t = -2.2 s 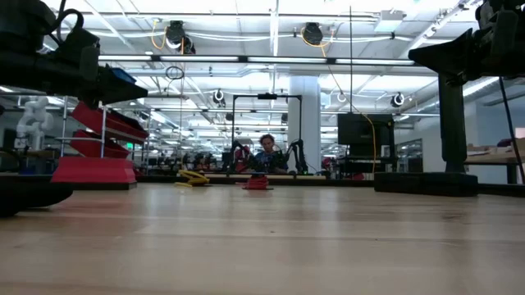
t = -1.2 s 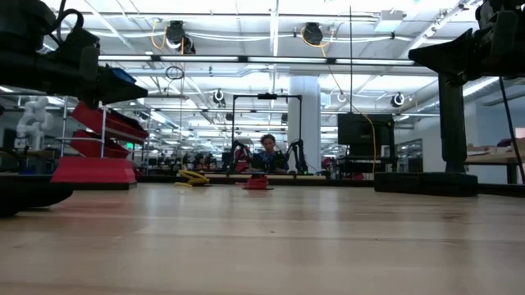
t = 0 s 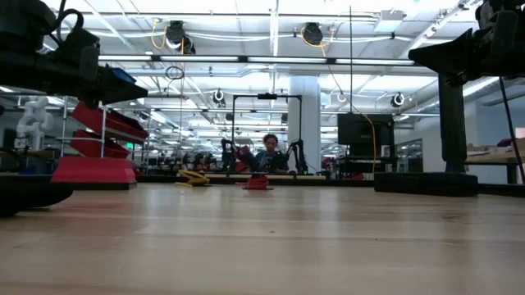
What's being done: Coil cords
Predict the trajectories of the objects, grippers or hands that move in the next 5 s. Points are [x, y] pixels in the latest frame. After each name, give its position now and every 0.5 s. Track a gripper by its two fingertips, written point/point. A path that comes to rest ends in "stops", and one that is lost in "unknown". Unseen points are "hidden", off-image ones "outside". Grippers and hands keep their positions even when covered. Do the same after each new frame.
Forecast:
robot's right gripper: [409, 55]/[409, 55] [409, 55]/[409, 55] [409, 55]/[409, 55] [409, 55]/[409, 55] [409, 55]/[409, 55] [409, 55]/[409, 55] [413, 40]/[413, 40] outside [394, 38]/[390, 41] [350, 85]/[349, 88] outside

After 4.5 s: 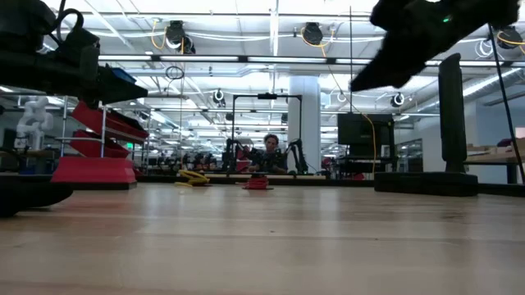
robot's left gripper: [146, 94]/[147, 94] [146, 94]/[147, 94] [146, 94]/[147, 94] [146, 94]/[147, 94] [146, 94]/[147, 94] [146, 94]/[147, 94] [146, 94]/[147, 94] [146, 94]/[147, 94] [146, 94]/[147, 94] [146, 94]/[147, 94] [140, 38]/[140, 37]
robot's right gripper: [350, 85]/[349, 88] outside outside [330, 41]/[331, 41] [281, 93]/[284, 94] [254, 45]/[259, 48] [236, 51]/[240, 52] [236, 104]/[240, 104] [220, 111]/[224, 114] [239, 149]/[241, 151] [279, 147]/[279, 147]

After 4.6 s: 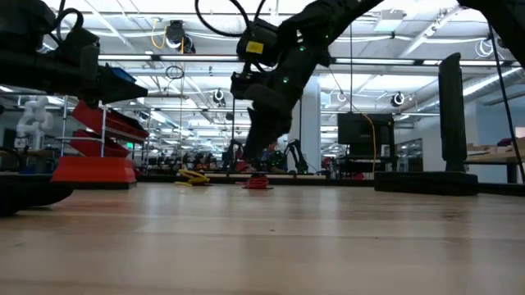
robot's left gripper: [146, 94]/[147, 94] [136, 30]/[136, 30] [159, 35]/[159, 34] [199, 85]/[201, 86] [208, 147]/[210, 154] [210, 160]/[210, 168] [199, 170]/[198, 182] [201, 176]/[201, 186] [201, 181]/[201, 181] [201, 175]/[201, 176] [208, 156]/[208, 156]
robot's right gripper: [250, 156]/[251, 158] [282, 128]/[282, 129] [324, 9]/[324, 15] outside outside [474, 40]/[470, 40] [480, 61]/[476, 59] [474, 58]/[470, 57] [473, 58]/[469, 57] [468, 55]/[465, 54] [465, 53]/[462, 52]

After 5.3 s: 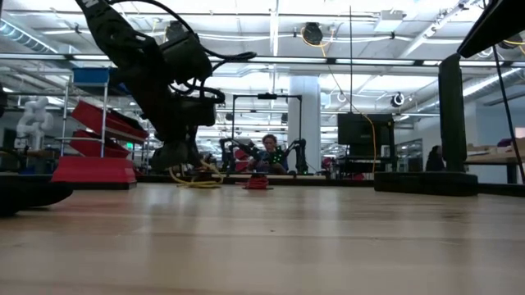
yellow cord: [197, 175] [196, 176] [195, 177] [199, 178] [199, 179] [199, 177] [195, 177] [197, 179] [205, 181] [224, 179] [255, 165]
black cord spool: [203, 179] [194, 180] [192, 180] [193, 180] [193, 180] [192, 180] [191, 180] [196, 180] [208, 182] [229, 181] [262, 152]
robot's left gripper: [200, 163]/[199, 164] [200, 164]/[198, 170] [197, 164]/[194, 175] [199, 170]/[197, 182] [202, 168]/[201, 182] [202, 170]/[204, 181] [195, 173]/[199, 181] [193, 187]/[196, 193] [206, 190]/[205, 192] [228, 181]/[224, 182] [264, 144]/[259, 142]
robot's right gripper: [465, 53]/[461, 52] [462, 51]/[459, 50] [462, 51]/[459, 50] [461, 50]/[458, 49] [460, 49]/[457, 48] [458, 49]/[455, 47] [457, 48]/[454, 47] [455, 46]/[452, 45] [455, 46]/[452, 45] [448, 38]/[445, 37] [422, 39]/[420, 38]

